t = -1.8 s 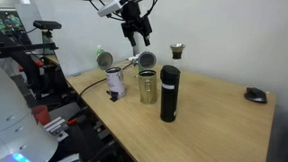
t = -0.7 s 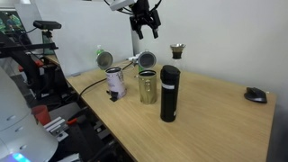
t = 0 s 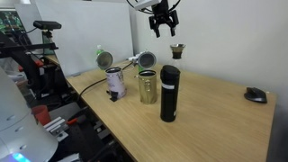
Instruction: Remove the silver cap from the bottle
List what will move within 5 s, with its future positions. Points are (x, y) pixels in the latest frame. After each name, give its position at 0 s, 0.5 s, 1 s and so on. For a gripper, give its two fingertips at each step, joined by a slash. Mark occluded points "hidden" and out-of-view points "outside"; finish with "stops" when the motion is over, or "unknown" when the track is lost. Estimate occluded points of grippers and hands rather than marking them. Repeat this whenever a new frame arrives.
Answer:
gripper: (173, 36)/(159, 38) (178, 38)/(164, 39) (181, 38)/(167, 40) (181, 39)/(168, 40) (181, 42)/(168, 42) (182, 44)/(171, 44) (183, 44)/(171, 43) (180, 45)/(174, 45) (179, 48)/(176, 47) (180, 49)/(177, 49) (179, 49)/(178, 49)

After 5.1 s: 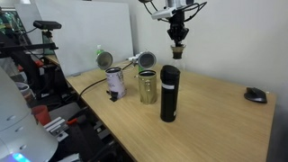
silver cap: (178, 46) (178, 46) (179, 44) (177, 44) (176, 43) (174, 49) (172, 60) hidden hidden (183, 82) (185, 86)
gripper: (179, 49)/(178, 49) (180, 46)/(179, 46) (181, 40)/(180, 40) (183, 35)/(182, 35) (179, 35)/(178, 35) (175, 46)/(174, 46) (174, 61)/(173, 61) (176, 70)/(176, 70) (181, 73)/(180, 73) (184, 81)/(183, 80) (186, 85)/(186, 85)

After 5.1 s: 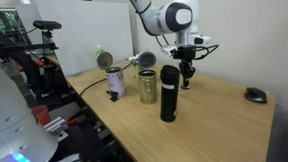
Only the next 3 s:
silver cap: (185, 87) (185, 90) (186, 96) (189, 101) stops
gripper: (186, 85)/(186, 85) (185, 87)/(185, 87) (188, 94)/(188, 94) (190, 101)/(189, 100) (193, 102)/(191, 98) (199, 99)/(194, 91) (204, 85)/(198, 78)

